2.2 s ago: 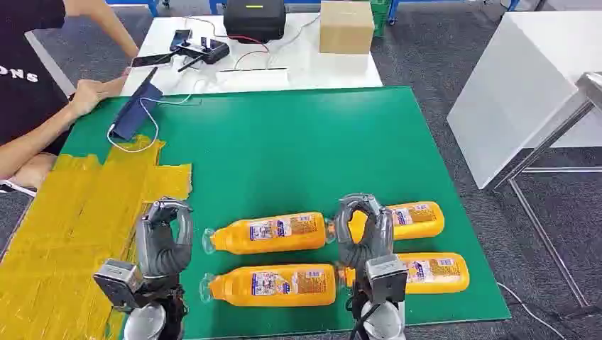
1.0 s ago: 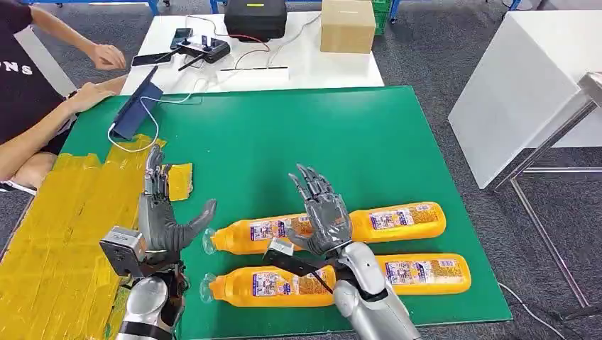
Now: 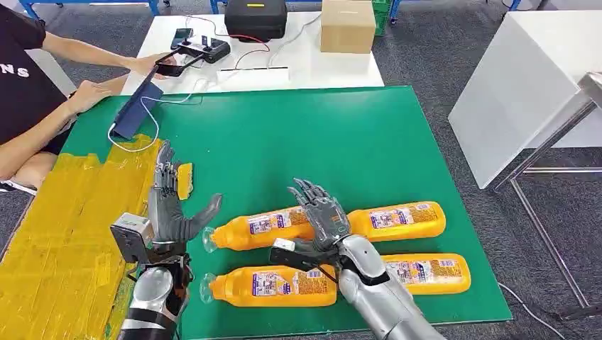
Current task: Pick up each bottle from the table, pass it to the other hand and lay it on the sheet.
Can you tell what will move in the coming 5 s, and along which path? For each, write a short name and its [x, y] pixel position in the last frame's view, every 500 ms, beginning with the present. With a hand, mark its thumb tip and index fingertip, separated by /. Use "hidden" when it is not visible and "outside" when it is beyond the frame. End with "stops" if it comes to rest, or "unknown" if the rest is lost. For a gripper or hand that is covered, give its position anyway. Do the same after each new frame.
orange juice bottle: [265, 227] [263, 217] [261, 215] [263, 217] [264, 218] [276, 219] [276, 204] [272, 186] [297, 148] [303, 143] [309, 137]
smartphone: [167, 69] [163, 64] [139, 62] [98, 77] [73, 98] [71, 102] [60, 106] [46, 109] [77, 118] [79, 120] [82, 122]
left robot hand: [219, 195]/[168, 142] [227, 191]/[181, 137] [232, 187]/[189, 135] [236, 184]/[194, 132] [241, 180]/[200, 129] [246, 182]/[207, 130] [249, 186]/[210, 133] [253, 191]/[213, 135] [254, 196]/[211, 141] [254, 195]/[215, 135] [254, 194]/[220, 130]
right robot hand: [293, 242]/[289, 188] [301, 219]/[294, 173] [293, 207]/[278, 168] [286, 223]/[260, 188] [290, 239]/[257, 203] [297, 238]/[276, 202] [294, 225]/[276, 184] [287, 209]/[270, 162] [304, 177]/[309, 129] [298, 170]/[318, 131] [293, 164]/[326, 133]
human hand on the left: [102, 84]/[112, 91] [87, 72]/[96, 81] outside outside outside outside outside outside outside outside outside
human hand on the right: [160, 75]/[175, 60] [154, 72]/[170, 59] [134, 69]/[149, 66] [94, 87]/[109, 92] [67, 121]/[76, 122] [64, 128]/[72, 130] [48, 113]/[61, 119] [29, 92]/[49, 103] [55, 111]/[75, 110] [56, 116]/[80, 109] [58, 121]/[86, 109]

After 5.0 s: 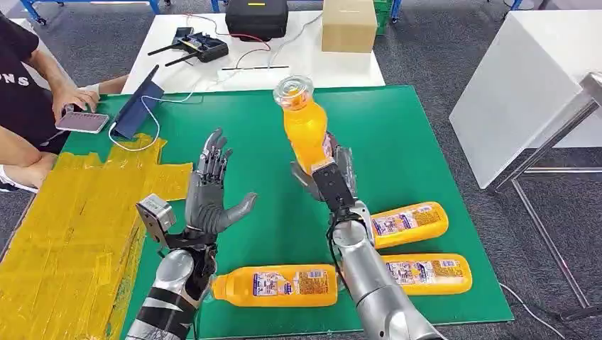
orange juice bottle: [309, 137] [250, 166] [229, 174] [220, 177] [219, 178] [215, 178] [168, 171] [150, 166] [137, 182] [126, 199] [127, 206]
left robot hand: [254, 194]/[220, 130] [256, 198]/[220, 136] [248, 197]/[214, 140] [239, 193]/[214, 138] [238, 192]/[212, 140] [237, 190]/[205, 146] [195, 177]/[150, 145] [175, 175]/[137, 136] [161, 193]/[142, 151] [150, 214]/[146, 169] [149, 222]/[142, 171]
right robot hand: [293, 164]/[326, 133] [245, 202]/[270, 161] [233, 212]/[246, 167] [228, 209]/[235, 166] [227, 210]/[234, 166] [219, 221]/[232, 167] [231, 236]/[258, 160] [245, 231]/[279, 153] [256, 226]/[294, 148] [265, 222]/[305, 145] [268, 222]/[307, 144]
human hand on the right: [58, 121]/[86, 109] [71, 110]/[101, 110] [94, 109]/[105, 111] stops

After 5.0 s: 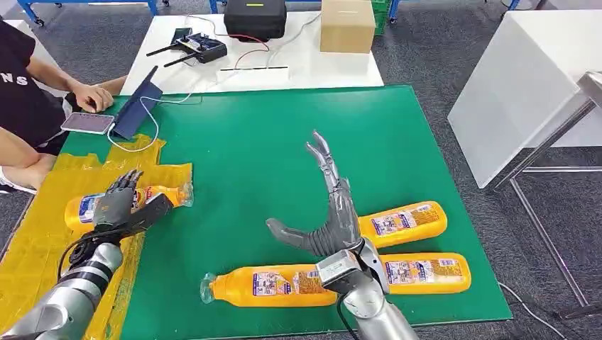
orange juice bottle: [271, 286] [271, 286] [271, 286] [271, 286] [271, 286] [271, 282] [271, 275] [274, 265] stops
left robot hand: [149, 222]/[142, 171] [154, 219]/[143, 169] [159, 205]/[133, 154] [156, 184]/[116, 129] [159, 167]/[114, 112] [165, 156]/[117, 101] [174, 154]/[129, 101] [174, 160]/[129, 107] [172, 162]/[126, 110] [168, 161]/[122, 110] [164, 158]/[118, 109]
right robot hand: [268, 222]/[307, 144] [268, 221]/[307, 143] [271, 221]/[306, 145] [268, 237]/[287, 166] [256, 276]/[245, 213] [255, 298]/[225, 240] [271, 295]/[241, 240] [271, 278]/[245, 223] [259, 232]/[245, 171] [278, 214]/[258, 153] [306, 201]/[273, 143]
human hand on the right: [91, 110]/[102, 110] [92, 110]/[102, 110] [77, 111]/[99, 112] [60, 112]/[93, 114] [77, 106]/[97, 111] [85, 105]/[98, 111] [80, 110]/[95, 112] [82, 109]/[94, 111] [88, 110]/[99, 112] stops

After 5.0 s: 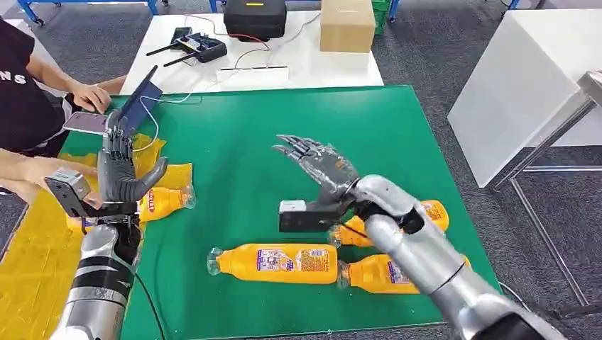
orange juice bottle: [129, 207] [117, 147] [107, 82] [96, 111] [64, 118] [100, 81] [129, 93] [151, 101] stops
orange juice bottle: [275, 263] [275, 263] [275, 263] [275, 263] [275, 263] [275, 263] [275, 262] [277, 258] [283, 253] stops
left robot hand: [165, 159]/[118, 110] [162, 160]/[115, 114] [159, 165]/[112, 121] [160, 162]/[115, 118] [162, 155]/[119, 111] [166, 148]/[124, 106] [169, 149]/[127, 109] [169, 150]/[128, 109] [170, 148]/[129, 107] [172, 147]/[132, 106] [174, 147]/[135, 107]
right robot hand: [303, 206]/[273, 147] [322, 211]/[293, 155] [330, 238]/[317, 185] [312, 240]/[297, 186] [276, 244]/[251, 192] [254, 271]/[221, 219] [262, 276]/[229, 227] [273, 272]/[241, 229] [279, 267]/[245, 227] stops
human hand on the left: [90, 197]/[100, 171] [77, 162]/[106, 154] [85, 94]/[117, 107] [87, 116]/[121, 124] [63, 123]/[104, 130] [82, 85]/[121, 97] [112, 101]/[146, 107] [123, 107]/[158, 118] [82, 88]/[110, 101] outside outside

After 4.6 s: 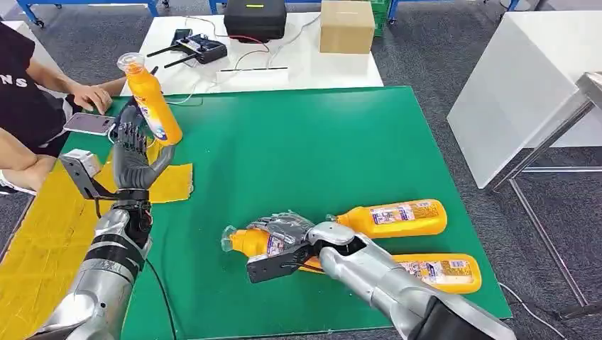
orange juice bottle: [286, 251] [286, 251] [282, 249] [245, 258] [245, 248] [261, 224] [277, 200] [282, 186] [268, 185] [255, 184] [248, 181]
left robot hand: [172, 147]/[133, 106] [174, 147]/[135, 107] [174, 147]/[136, 108] [177, 170]/[137, 131] [175, 172]/[135, 132] [181, 174]/[148, 125] [187, 176]/[160, 118] [193, 179]/[172, 114] [201, 184]/[185, 114] [209, 189]/[197, 114] [215, 190]/[205, 115]
right robot hand: [280, 266]/[247, 226] [280, 266]/[247, 225] [277, 264]/[245, 224] [243, 275]/[216, 226] [232, 265]/[226, 212] [246, 239]/[247, 189] [260, 214]/[268, 166] [262, 198]/[274, 152] [248, 198]/[257, 153] [233, 198]/[240, 153] [226, 196]/[231, 151]

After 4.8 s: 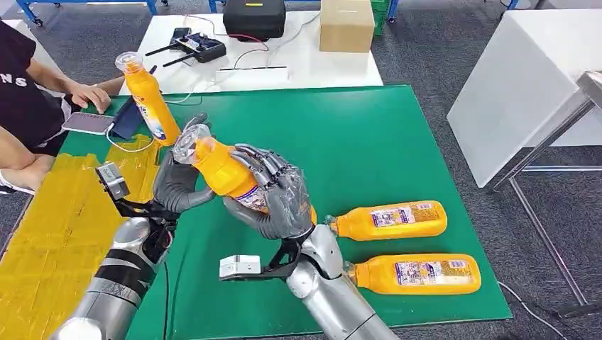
orange juice bottle: [246, 183] [250, 177] [254, 171] [275, 161] [308, 148] [341, 134] [321, 137] [290, 142] [248, 156] [237, 162] [234, 166]
left robot hand: [214, 192]/[204, 115] [217, 189]/[205, 116] [221, 186]/[206, 118] [224, 186]/[211, 118] [226, 189]/[217, 118] [227, 191]/[223, 117] [237, 198]/[242, 117] [245, 191]/[247, 111] [248, 190]/[250, 111] [245, 191]/[252, 116] [239, 190]/[242, 124]
right robot hand: [225, 198]/[230, 153] [228, 193]/[233, 147] [230, 188]/[235, 141] [252, 175]/[261, 129] [286, 158]/[303, 113] [320, 140]/[345, 97] [304, 144]/[327, 101] [272, 149]/[291, 104] [230, 169]/[238, 119] [217, 176]/[223, 125] [216, 180]/[219, 131]

